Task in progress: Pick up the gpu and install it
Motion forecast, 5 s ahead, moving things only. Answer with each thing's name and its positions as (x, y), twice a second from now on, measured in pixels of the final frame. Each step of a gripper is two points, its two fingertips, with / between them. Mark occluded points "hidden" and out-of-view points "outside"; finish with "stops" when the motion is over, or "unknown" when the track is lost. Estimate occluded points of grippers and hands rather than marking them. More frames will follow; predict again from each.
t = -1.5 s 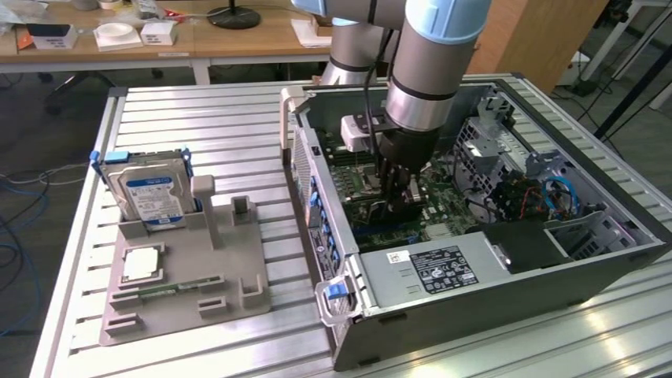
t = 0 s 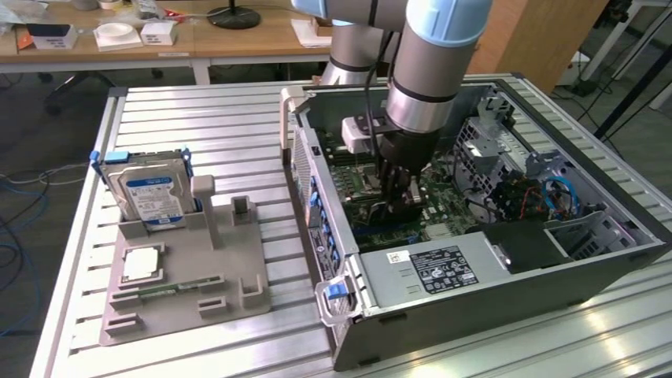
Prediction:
gripper: (381, 206)/(384, 214) (380, 207)/(384, 215) (380, 209)/(383, 216) (379, 209)/(383, 217) (379, 209)/(382, 217) (377, 209)/(381, 217) (377, 204)/(384, 221) (377, 194)/(388, 217) (380, 186)/(390, 209) (380, 188)/(389, 207) (383, 194)/(386, 202)

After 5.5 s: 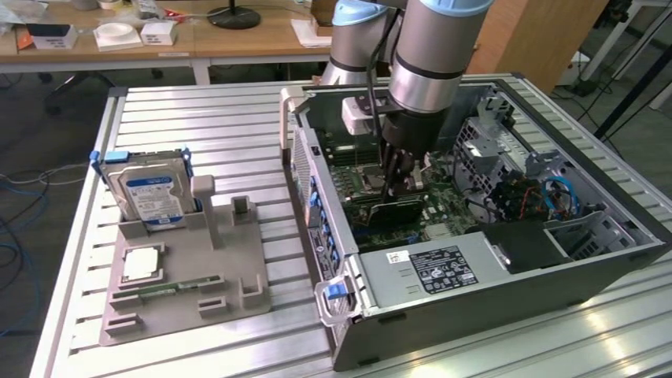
gripper: (384, 198)/(384, 198) (384, 198)/(384, 198) (384, 198)/(384, 198) (384, 198)/(384, 198) (383, 201)/(383, 202) (382, 204)/(382, 204) (382, 199)/(382, 200) (380, 198)/(380, 199) (371, 199)/(372, 199) (365, 200)/(365, 200) (360, 200)/(360, 201)

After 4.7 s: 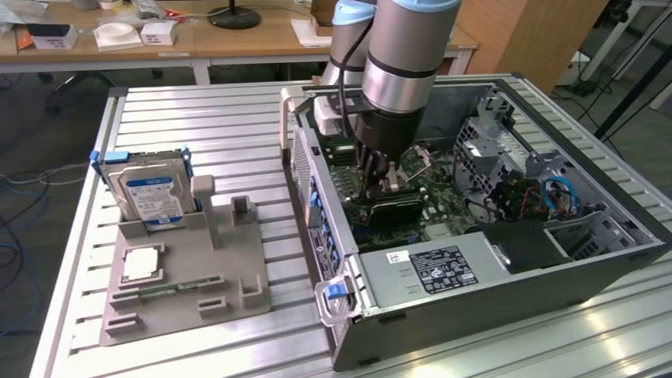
gripper: (363, 200)/(363, 200) (357, 201)/(357, 201) (349, 200)/(349, 200) (334, 196)/(334, 197) (331, 196)/(331, 196) (333, 194)/(333, 194) (335, 187)/(335, 188) (335, 189)/(335, 189) (336, 193)/(336, 193) (334, 194)/(334, 194) (329, 194)/(329, 194)

